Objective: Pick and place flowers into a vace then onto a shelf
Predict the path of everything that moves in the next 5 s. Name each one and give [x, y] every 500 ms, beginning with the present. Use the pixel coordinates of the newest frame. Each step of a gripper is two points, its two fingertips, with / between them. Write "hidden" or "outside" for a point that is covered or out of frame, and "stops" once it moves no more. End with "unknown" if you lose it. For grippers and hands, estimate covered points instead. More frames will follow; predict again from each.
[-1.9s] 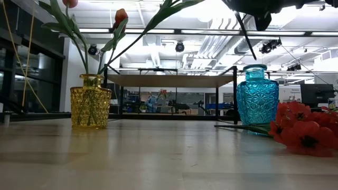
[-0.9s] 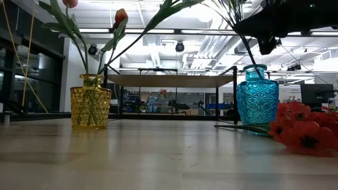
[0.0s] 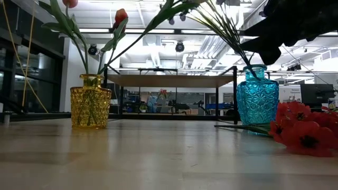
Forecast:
purple flower bunch with grassy leaves: [223, 27] [223, 27] [234, 26] [242, 25] [242, 25] [241, 26] [242, 27] [245, 27] [249, 27] [252, 27] [252, 27]
blue glass vase: [258, 100] [258, 100] [258, 100] [258, 100] [260, 100] [261, 100] [263, 99] [271, 98] [283, 97] [292, 96] [292, 96]
robot's right gripper: [243, 34]/[238, 47] [246, 34]/[239, 48] [261, 34]/[251, 49] [274, 38]/[262, 55] [277, 41]/[264, 58] [277, 37]/[265, 53] [288, 36]/[274, 54] [286, 36]/[273, 53] [301, 28]/[283, 48] [293, 32]/[278, 51] [304, 26]/[286, 48]

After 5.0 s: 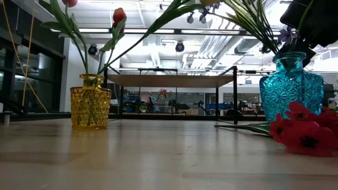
purple flower bunch with grassy leaves: [252, 27] [251, 30] [251, 30] [251, 30] [250, 30] [249, 30] [248, 30] [247, 31] stops
robot's right gripper: [304, 26]/[286, 48] [321, 23]/[302, 46] [337, 23]/[317, 46] outside outside outside outside outside outside outside outside

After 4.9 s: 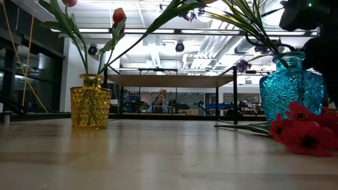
pink flower bunch: hidden hidden hidden hidden hidden [290, 109] [290, 95] [283, 48] [279, 10] [275, 0] hidden
robot's right gripper: [337, 100]/outside outside [334, 124]/outside [331, 130]/[337, 132] [337, 131]/outside [333, 122]/[333, 122] [318, 107]/[319, 107] [287, 65]/[287, 65] [276, 2]/[276, 2] outside outside

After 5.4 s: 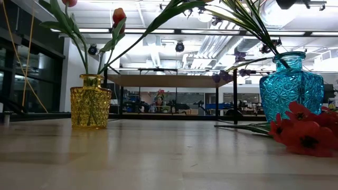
pink flower bunch: [300, 0] [282, 2] [285, 8] [275, 12] [272, 15] [283, 17] [296, 21] [300, 26] stops
robot's right gripper: outside outside outside outside outside outside [301, 3]/[295, 9] outside/[313, 11] outside outside outside

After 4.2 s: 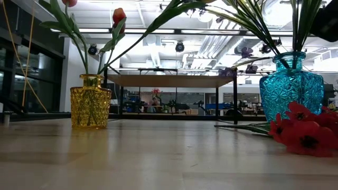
robot's left gripper: outside outside outside outside outside [241, 102]/[257, 104] outside [255, 100]/[263, 104] [248, 91]/[254, 95] [247, 91]/[270, 101] [258, 96]/[286, 111]

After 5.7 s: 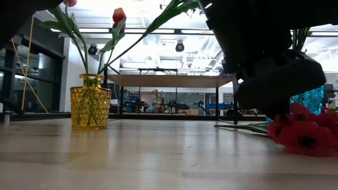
red poppy bunch: [295, 130] [293, 131] [292, 132] [293, 134] [293, 117] [283, 91] [261, 49] [204, 22] hidden hidden hidden
robot's left gripper: [268, 102]/[279, 122] [275, 113]/[275, 131] [290, 126]/[285, 142] [291, 133]/[289, 142] [296, 115]/[295, 119] [318, 78]/[319, 81] [335, 16]/outside outside outside outside outside

